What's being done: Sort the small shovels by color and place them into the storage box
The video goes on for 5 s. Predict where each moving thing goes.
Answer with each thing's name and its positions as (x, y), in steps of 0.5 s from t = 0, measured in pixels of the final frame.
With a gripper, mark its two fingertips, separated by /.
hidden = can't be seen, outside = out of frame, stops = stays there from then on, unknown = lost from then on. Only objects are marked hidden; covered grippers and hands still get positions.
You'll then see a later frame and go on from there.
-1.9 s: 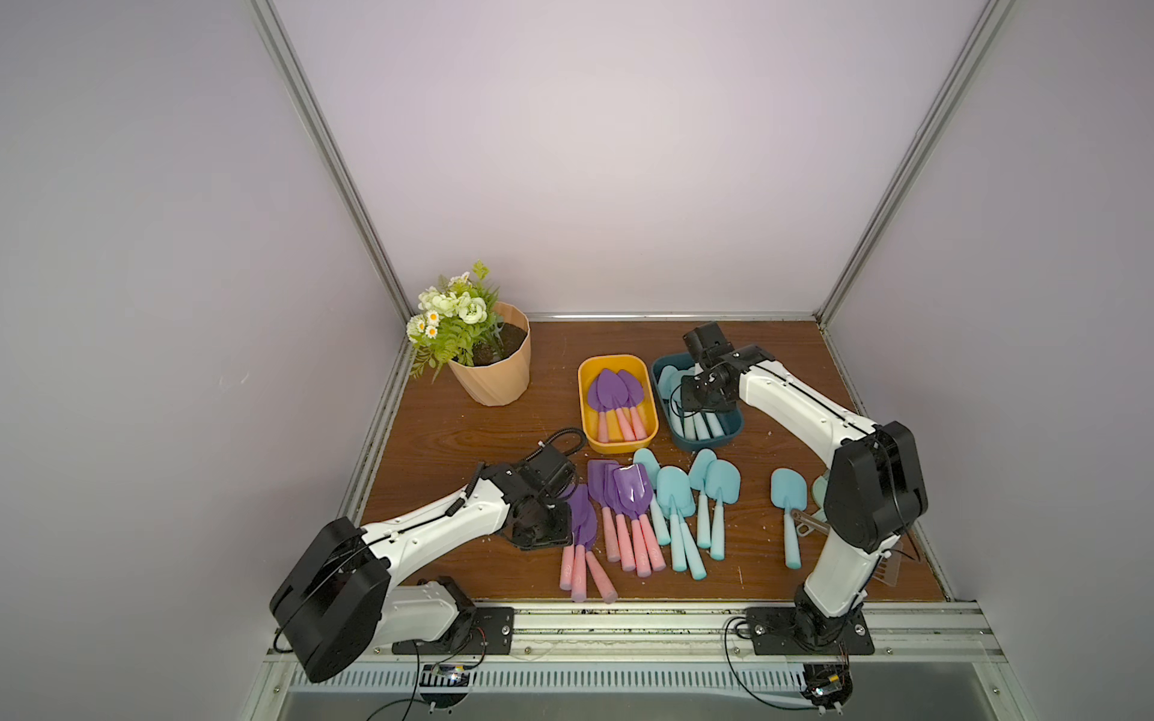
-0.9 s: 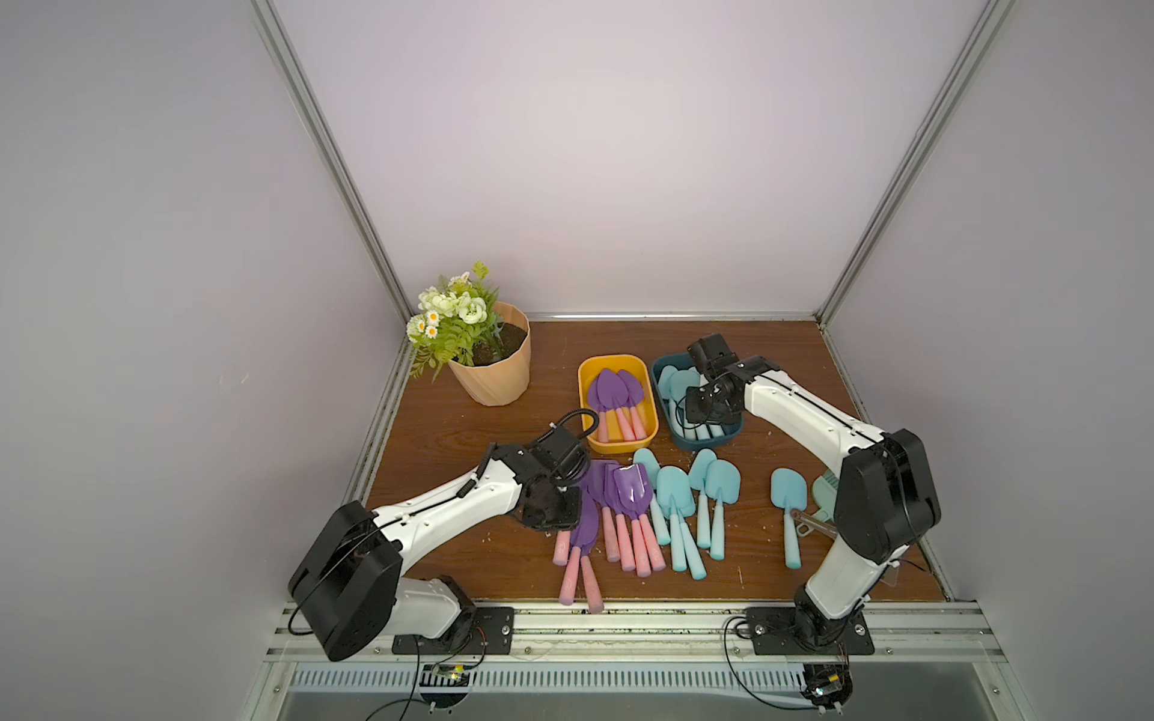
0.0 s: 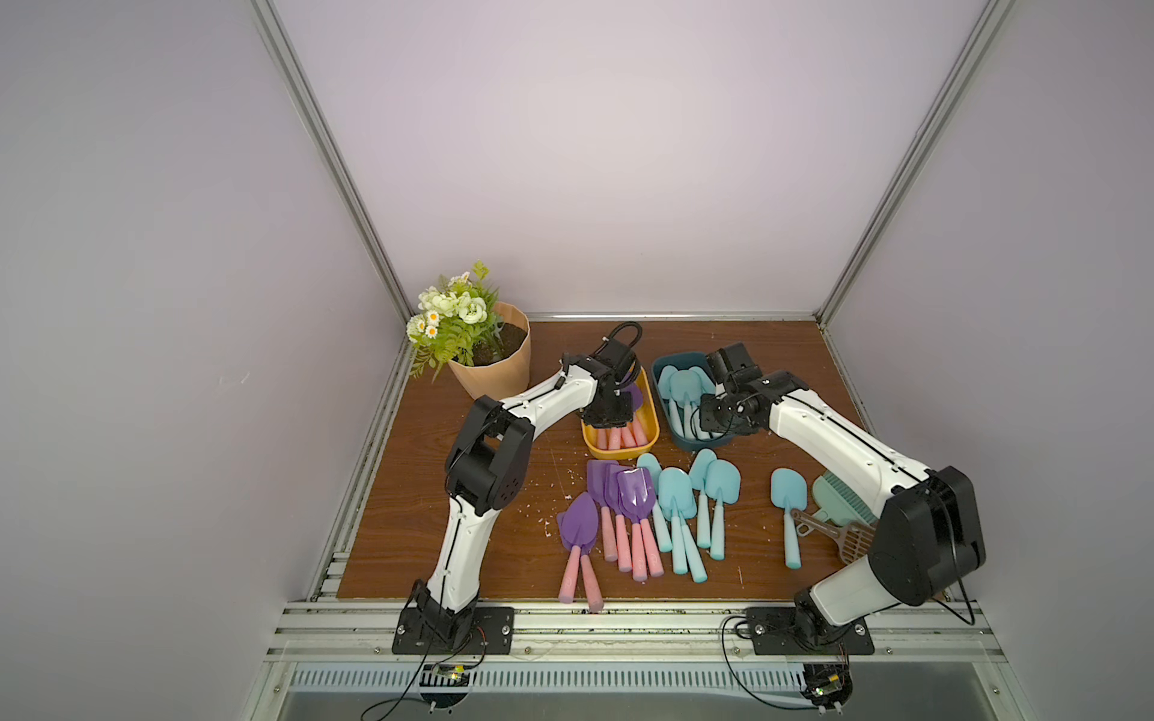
light blue shovel: (719, 505) (719, 505) (719, 505) (725, 507) (734, 450) (705, 394) (682, 393) stops
robot's left gripper: (618, 426)/(626, 426) (611, 413)/(630, 410) (598, 417)/(618, 414) (596, 420)/(617, 416) (593, 426)/(614, 421) (586, 427)/(608, 422) (569, 445)/(592, 440) (564, 452)/(587, 449) (568, 540)/(594, 537) (557, 577)/(584, 571) (559, 590)/(582, 586)
robot's right gripper: (704, 418)/(723, 420) (711, 465)/(730, 468) (705, 519)/(725, 524) (715, 533)/(731, 537) (728, 485)/(738, 489) (697, 392)/(706, 394) (680, 416)/(688, 417) (682, 401)/(699, 402) (688, 388)/(706, 390) (684, 401)/(701, 402) (682, 403)/(699, 404)

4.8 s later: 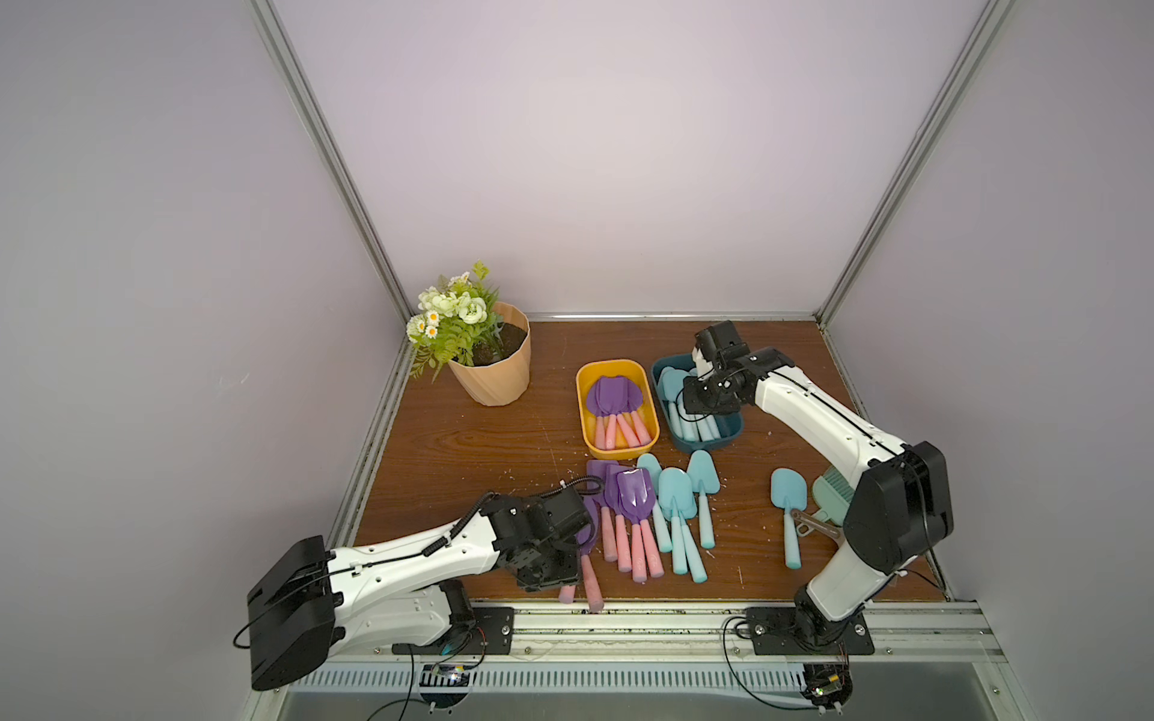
pointed purple shovel with pink handle: (575, 544) (578, 522) (581, 499) (608, 384) (617, 402) stops
pointed light blue shovel: (703, 494) (703, 494) (703, 494) (703, 494) (703, 494) (703, 494) (703, 494) (705, 494) (715, 484) (734, 434) (708, 400)
robot's left gripper: (559, 585)/(584, 580) (563, 590)/(574, 589) (580, 538)/(592, 535) (613, 415)/(624, 413) (619, 429)/(630, 428) (618, 431)/(636, 429) (612, 406)/(633, 402) (607, 413)/(628, 408) (606, 416)/(627, 411) (599, 427)/(619, 421) (596, 429)/(617, 422)
robot's right gripper: (682, 403)/(699, 404) (682, 403)/(699, 404) (683, 401)/(700, 402) (692, 401)/(709, 403) (693, 410)/(709, 412) (695, 455)/(712, 457) (694, 501)/(710, 504) (697, 529)/(713, 531) (712, 525)/(722, 526) (722, 466)/(733, 469) (701, 413)/(711, 415)

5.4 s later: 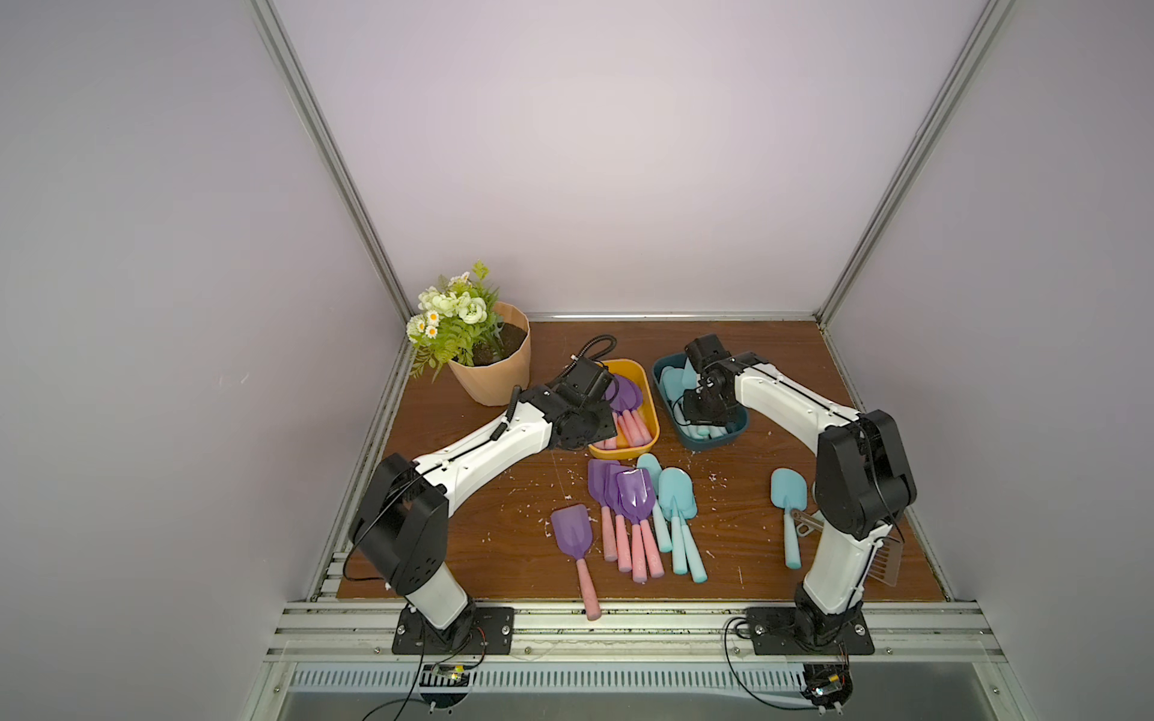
square purple shovel with pink handle: (579, 557) (579, 557) (579, 557) (579, 557) (579, 558) (579, 547) (581, 512) (579, 384) (597, 373) (601, 395) (604, 408)
robot's left gripper: (592, 433)/(613, 426) (589, 435)/(610, 428) (579, 452)/(600, 444) (568, 519)/(592, 514) (577, 582)/(605, 578) (581, 600)/(596, 597) (585, 553)/(596, 550) (587, 423)/(599, 420) (598, 402)/(609, 400) (604, 429)/(614, 427) (598, 421)/(621, 415)

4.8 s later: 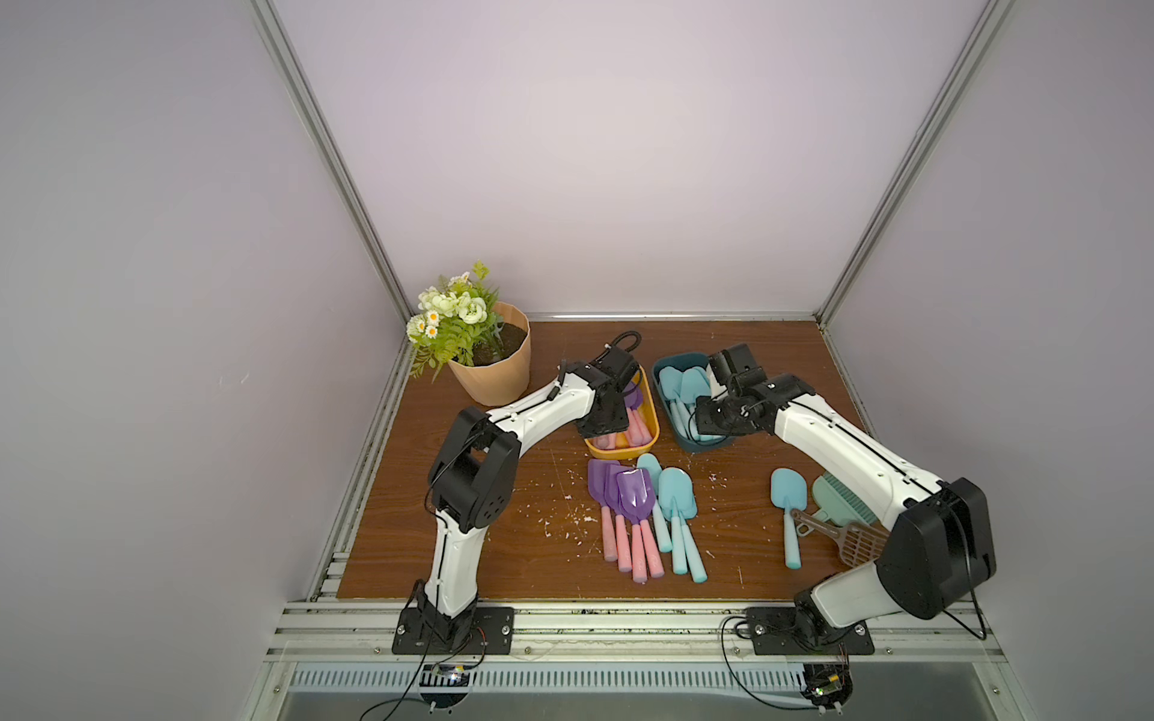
light blue shovel: (676, 516) (676, 516) (676, 516) (676, 509) (677, 478) (678, 448) (679, 424) (681, 411) stops
robot's left gripper: (599, 431)/(618, 427) (593, 408)/(617, 401) (582, 435)/(607, 428) (579, 438)/(603, 431) (578, 438)/(602, 430) (579, 437)/(603, 429) (582, 439)/(606, 432) (577, 449)/(601, 441) (572, 472)/(597, 465) (578, 527)/(604, 524) (582, 539)/(604, 536)
robot's right gripper: (694, 420)/(712, 421) (692, 480)/(709, 481) (681, 546)/(696, 544) (669, 559)/(682, 556) (671, 557)/(685, 554) (682, 541)/(691, 539) (684, 415)/(693, 415) (687, 415)/(695, 415) (684, 421)/(699, 420) (690, 398)/(707, 397) (694, 411)/(710, 410)

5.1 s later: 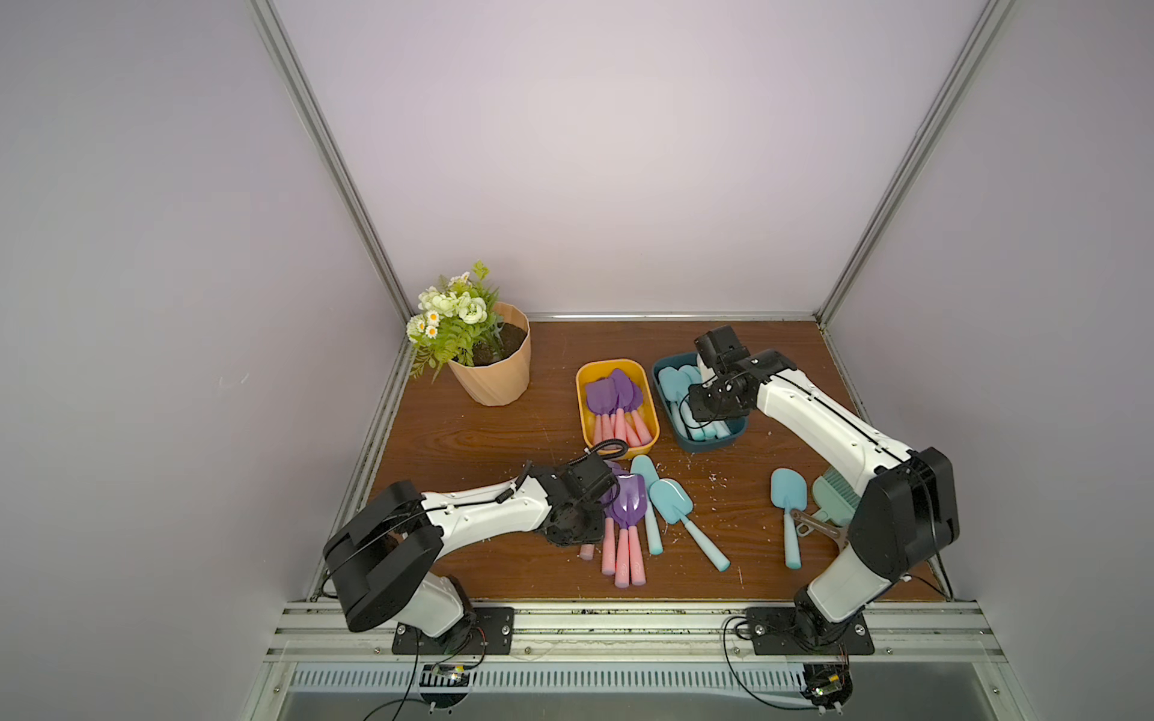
square purple shovel with pink handle: (591, 505) (568, 492) (622, 393) (624, 392) (626, 390) (626, 389) (627, 406) stops
light blue shovel: (687, 521) (687, 521) (687, 521) (687, 521) (687, 521) (687, 521) (687, 521) (698, 505) (690, 426) (685, 383) (684, 394)
robot's left gripper: (584, 539)/(602, 537) (563, 527)/(574, 525) (622, 417)/(633, 415) (632, 430)/(642, 428) (626, 434)/(648, 429) (622, 408)/(646, 402) (615, 423)/(639, 417) (609, 430)/(633, 423) (605, 431)/(629, 424) (596, 437)/(620, 430) (588, 444)/(612, 436)
robot's right gripper: (694, 410)/(710, 409) (695, 417)/(711, 416) (700, 419)/(716, 418) (703, 421)/(720, 420) (699, 442)/(715, 442) (693, 523)/(709, 521) (701, 557)/(717, 555) (702, 544)/(708, 544) (682, 434)/(690, 435) (681, 421)/(688, 420) (676, 420)/(690, 419)

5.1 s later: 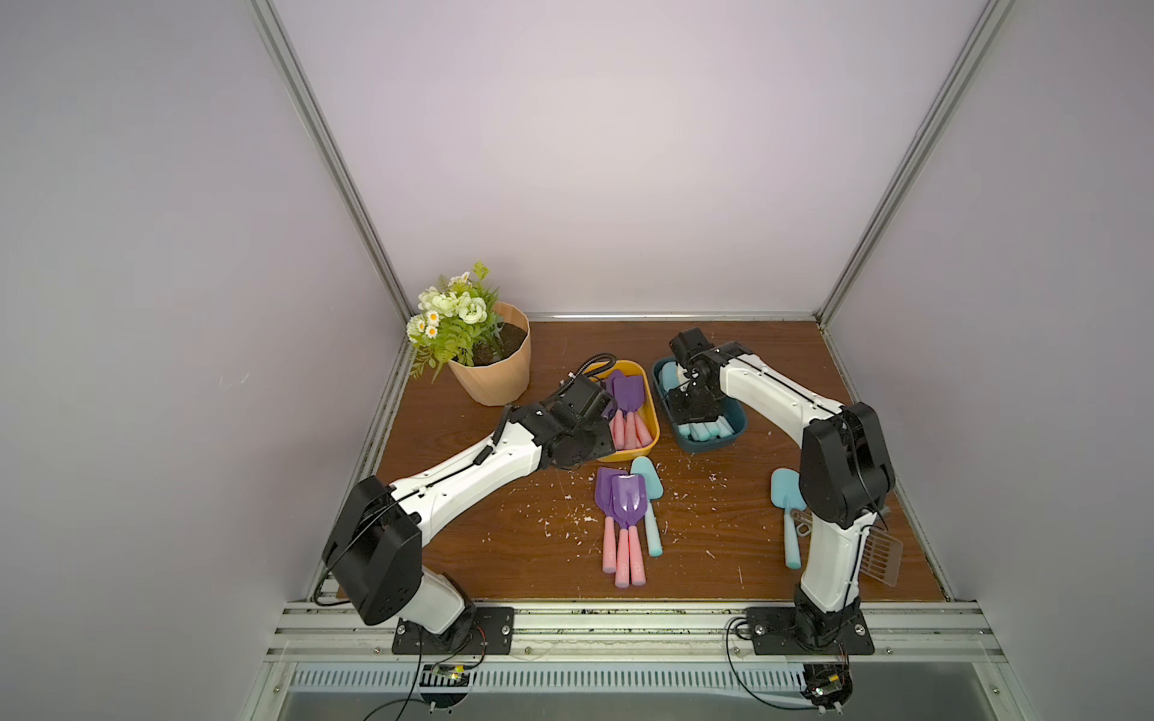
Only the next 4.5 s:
square purple shovel with pink handle: (609, 516) (609, 516) (600, 511) (590, 506) (581, 501) (587, 491) (589, 504) (587, 505) (585, 507) (571, 502)
robot's left gripper: (587, 449)/(611, 441) (610, 513)/(636, 511) (598, 539)/(621, 537) (598, 545)/(608, 544) (578, 527)/(589, 525) (591, 438)/(591, 438) (589, 442)/(589, 442) (574, 524)/(595, 521) (587, 530)/(592, 529) (566, 533)/(575, 531)
robot's right gripper: (676, 419)/(692, 418) (689, 392)/(706, 391) (688, 414)/(705, 414) stops

